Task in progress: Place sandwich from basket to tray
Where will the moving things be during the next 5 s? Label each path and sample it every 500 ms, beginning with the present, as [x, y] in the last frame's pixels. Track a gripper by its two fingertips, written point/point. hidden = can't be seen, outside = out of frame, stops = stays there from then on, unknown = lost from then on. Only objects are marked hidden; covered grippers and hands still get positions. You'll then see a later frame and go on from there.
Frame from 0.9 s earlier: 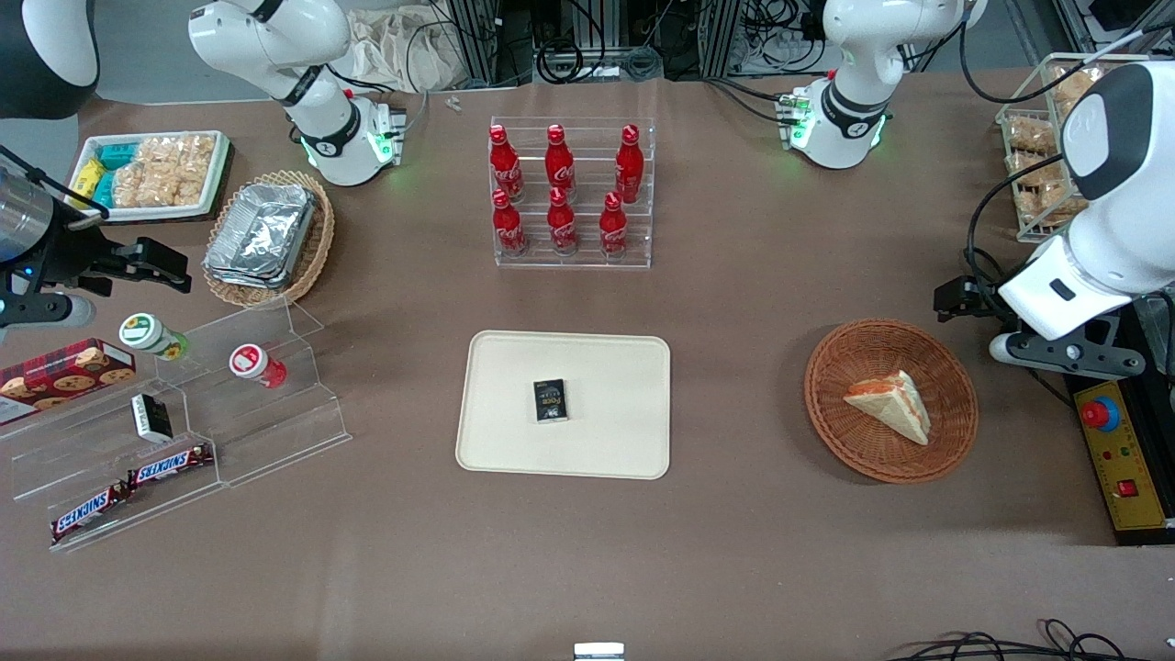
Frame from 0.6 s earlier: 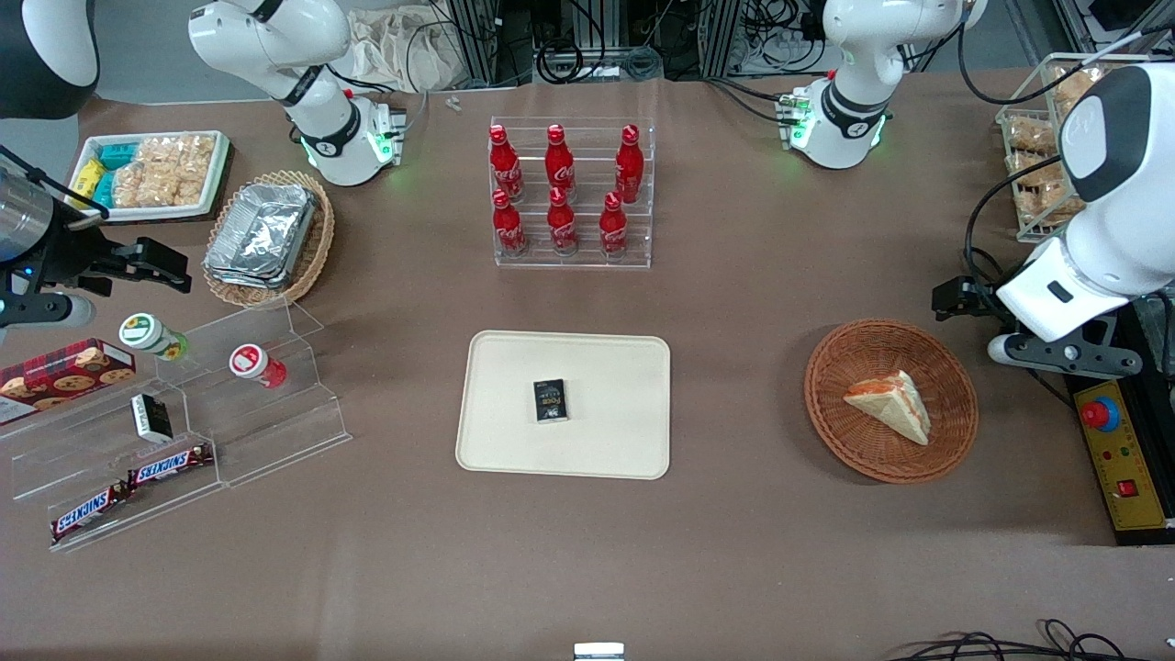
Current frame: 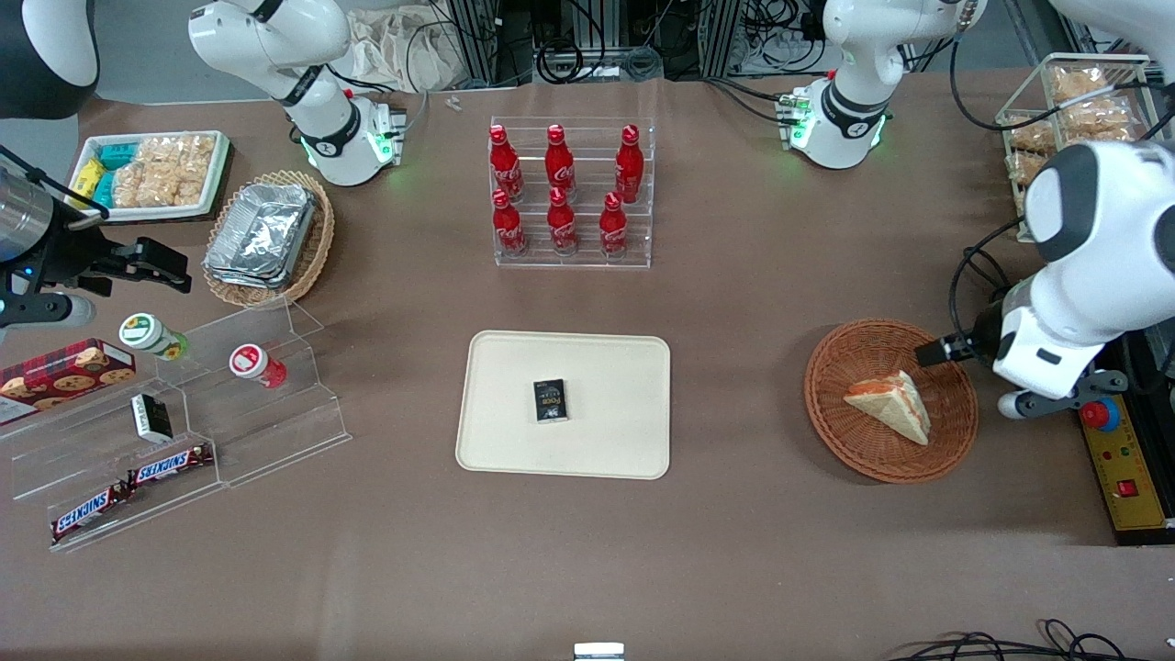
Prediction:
triangular sandwich: [892, 404] [892, 404] [892, 404] [892, 406] [892, 409] [895, 410] [865, 403] [750, 389] hidden hidden hidden
gripper: [926, 371]/[985, 354] [909, 400]/[953, 367] [895, 408]/[936, 375] [877, 420]/[912, 386] [883, 423]/[900, 403] [894, 424]/[905, 413] [892, 410]/[905, 403] [720, 368]/[734, 367] [656, 387]/[668, 388] [628, 393]/[638, 394] [623, 407]/[663, 408]

